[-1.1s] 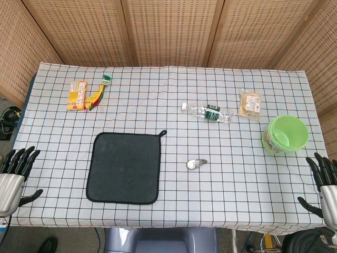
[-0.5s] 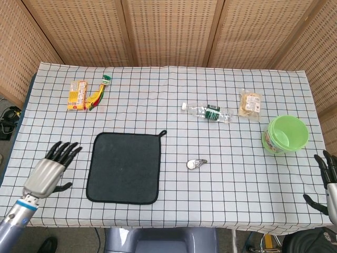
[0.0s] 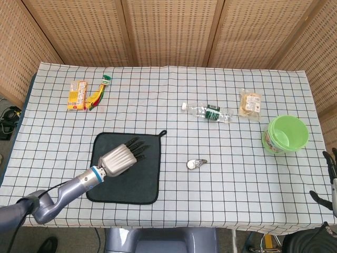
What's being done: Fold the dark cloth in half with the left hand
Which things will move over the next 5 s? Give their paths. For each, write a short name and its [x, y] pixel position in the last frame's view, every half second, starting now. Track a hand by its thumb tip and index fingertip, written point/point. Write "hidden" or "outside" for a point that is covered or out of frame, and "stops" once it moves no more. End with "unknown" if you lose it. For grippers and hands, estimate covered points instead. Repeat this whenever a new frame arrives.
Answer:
dark cloth with yellow underside: [125, 168] [125, 168] [125, 168] [125, 168] [125, 168] [124, 168] [122, 168] [117, 167] [112, 167] [109, 167] [107, 167]
left robot hand: [134, 165]/[145, 157] [154, 166]/[162, 163] [160, 168]/[169, 166] [162, 168]/[171, 167] [161, 167]/[169, 167] [161, 167]/[166, 166] [154, 164]/[159, 163] [135, 162]/[140, 161] [114, 163]/[119, 162] [104, 163]/[108, 162] [98, 163]/[103, 162]
right robot hand: [310, 192]/[323, 152] [313, 191]/[327, 151] [314, 190]/[329, 151] [316, 190]/[332, 151] [316, 190]/[332, 151] [316, 190]/[331, 151] [315, 191]/[330, 151] [313, 192]/[328, 151] [311, 193]/[325, 152] [309, 193]/[323, 153] [308, 193]/[322, 153]

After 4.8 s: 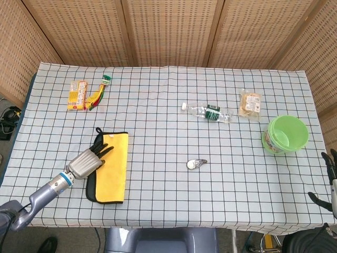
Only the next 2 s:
left robot hand: [100, 163]/[104, 162] [96, 163]/[101, 161] [93, 162]/[98, 160] [91, 164]/[98, 158] [85, 168]/[100, 152]

